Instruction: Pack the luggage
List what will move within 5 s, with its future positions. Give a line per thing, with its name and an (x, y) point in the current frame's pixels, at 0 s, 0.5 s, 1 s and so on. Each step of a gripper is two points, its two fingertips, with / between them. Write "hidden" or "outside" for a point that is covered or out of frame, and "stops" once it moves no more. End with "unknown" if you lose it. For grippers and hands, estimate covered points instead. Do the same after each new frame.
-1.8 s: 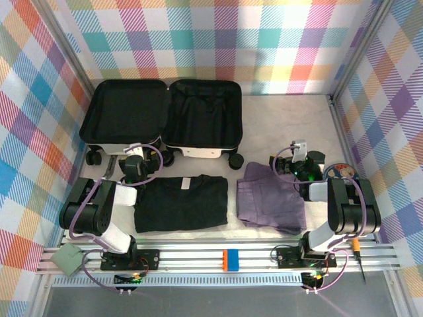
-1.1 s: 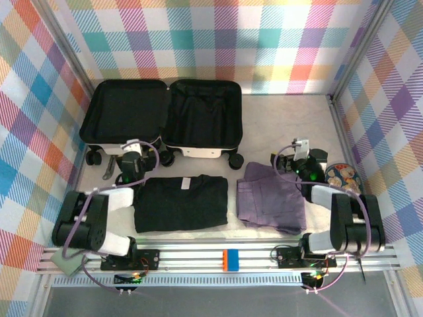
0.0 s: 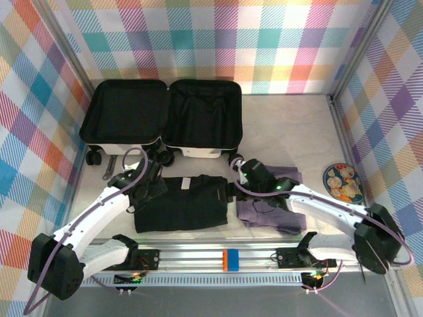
black folded shirt: (181, 203) (180, 204) (180, 205) (174, 204) (172, 203) (169, 203) (170, 200) (173, 195) (178, 182) (183, 164) (188, 145)
left gripper: (164, 201)/(167, 184) (167, 205)/(170, 185) (171, 209)/(173, 187) (173, 199)/(174, 180) (182, 186)/(181, 173) (175, 184)/(174, 175) (172, 183)/(172, 176) (173, 181)/(173, 176) (175, 180)/(174, 175) (176, 179)/(175, 173) (177, 178)/(176, 170)
right gripper: (221, 201)/(221, 184) (210, 201)/(210, 184) (200, 201)/(199, 183) (196, 192)/(195, 176) (197, 201)/(195, 185) (197, 197)/(195, 189) (198, 190)/(196, 186) (200, 182)/(198, 178) (200, 167)/(198, 163) (199, 147)/(198, 143) (198, 127)/(198, 124)

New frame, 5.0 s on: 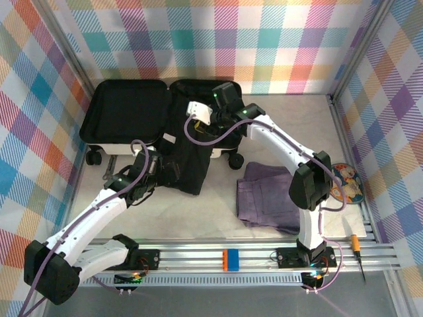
black folded shirt: (188, 145) (192, 135) (193, 126) (195, 119) (201, 113) stops
left gripper: (177, 178)/(176, 170) (180, 175)/(178, 165) (179, 174)/(178, 164) (179, 175)/(177, 165) (179, 176)/(178, 166) (180, 176)/(178, 166) (182, 170)/(181, 160) (195, 141)/(194, 134) (203, 122)/(203, 118) (200, 125)/(200, 121) (197, 132)/(198, 129)
right gripper: (198, 127)/(198, 124) (203, 112)/(202, 108) (205, 101)/(205, 97) (207, 98)/(207, 94) (212, 98)/(211, 94) (212, 98)/(211, 93) (211, 102)/(209, 92) (217, 104)/(217, 96) (221, 118)/(221, 114) (218, 119)/(218, 116) (221, 121)/(221, 117)

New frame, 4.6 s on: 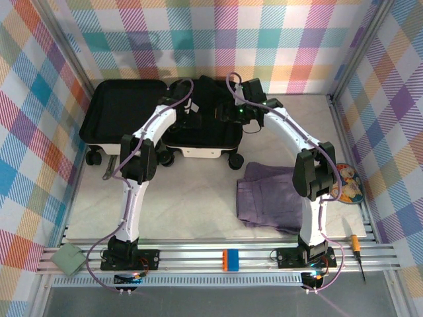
purple folded garment: (271, 197) (271, 197) (271, 197) (271, 197) (271, 197) (271, 197) (271, 197) (269, 197) (263, 197) (258, 197) (250, 198)
left gripper: (199, 125)/(199, 122) (197, 134)/(198, 131) (194, 140)/(196, 137) (197, 136)/(198, 133) (200, 132)/(201, 128) (200, 132)/(201, 129) (198, 136)/(199, 133) (197, 144)/(198, 140) (198, 160)/(198, 153) (198, 176)/(199, 166) (205, 187)/(205, 174)
right gripper: (217, 120)/(217, 116) (222, 121)/(222, 118) (223, 122)/(223, 118) (223, 123)/(223, 120) (222, 124)/(222, 121) (225, 125)/(225, 122) (229, 125)/(229, 122) (230, 135)/(230, 131) (227, 160)/(227, 156) (224, 185)/(224, 181) (221, 198)/(221, 192)

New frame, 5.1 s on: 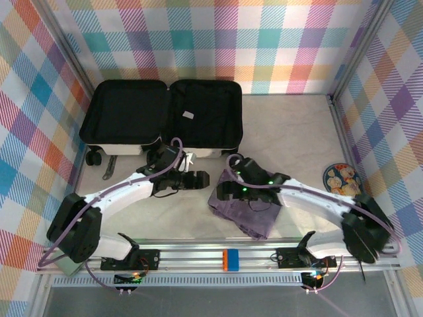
purple folded garment: (248, 198) (247, 198) (247, 198) (249, 196) (251, 195) (253, 194) (255, 193) (254, 193) (253, 193) (253, 181) (241, 158)
left gripper: (208, 188)/(208, 174) (221, 193)/(225, 175) (229, 195)/(235, 178) (231, 199)/(238, 182) (233, 202)/(241, 186) (235, 200)/(242, 186) (238, 198)/(243, 186) (240, 193)/(242, 186) (241, 188)/(242, 185) (242, 178)/(243, 175) (230, 157)/(231, 154)
right gripper: (220, 197)/(220, 190) (258, 212)/(263, 195) (260, 211)/(267, 195) (260, 203)/(266, 187) (260, 195)/(265, 179) (260, 192)/(264, 178) (260, 189)/(264, 178) (259, 188)/(261, 182) (262, 189)/(263, 186) (262, 179)/(263, 176) (250, 157)/(250, 154)

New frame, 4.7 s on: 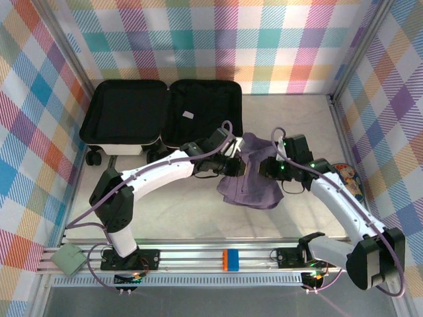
purple folded garment: (252, 172) (233, 148) (214, 123) (203, 110) (204, 112) stops
left gripper: (242, 172)/(243, 168) (222, 148)/(222, 145) (203, 124)/(202, 121) (191, 110)/(190, 103) (189, 104)/(187, 92) (192, 96)/(190, 87) (201, 107)/(200, 102) (193, 107)/(193, 104) (156, 104)/(156, 100) (111, 118)/(110, 112) (102, 124)/(101, 112)
right gripper: (261, 172)/(262, 169) (242, 147)/(243, 144) (223, 123)/(224, 119) (212, 109)/(213, 103) (212, 109)/(214, 97) (213, 103)/(214, 94) (211, 106)/(212, 102) (211, 112)/(212, 109) (214, 115)/(215, 111) (224, 119)/(225, 115) (230, 129)/(232, 118)

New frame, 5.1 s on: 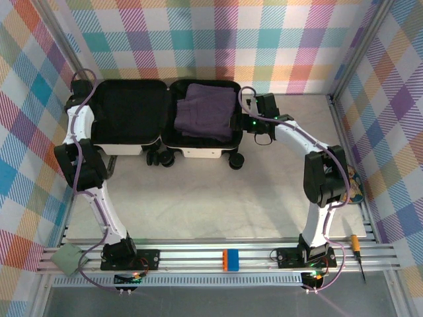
black folded shirt: (203, 116) (203, 116) (203, 116) (203, 116) (203, 116) (206, 115) (210, 116) (205, 123) (201, 125) hidden hidden
white wheeled suitcase: (162, 119) (162, 119) (162, 119) (162, 119) (162, 119) (165, 118) (168, 114) (173, 107) (185, 109) (195, 118) (199, 123)
left gripper: (102, 124)/(101, 112) (99, 124)/(98, 112) (96, 124)/(96, 113) (96, 125)/(96, 115) (96, 123)/(95, 117) (95, 121)/(94, 117) (99, 111)/(98, 107) (133, 88)/(132, 82) (185, 86)/(184, 77) (182, 92)/(180, 78) (158, 118)/(155, 102)
right gripper: (231, 131)/(233, 118) (235, 132)/(237, 120) (239, 133)/(240, 121) (238, 131)/(239, 123) (238, 129)/(239, 124) (242, 128)/(243, 125) (245, 132)/(245, 129) (239, 141)/(240, 137) (236, 143)/(237, 140) (240, 144)/(241, 136) (244, 141)/(246, 127)

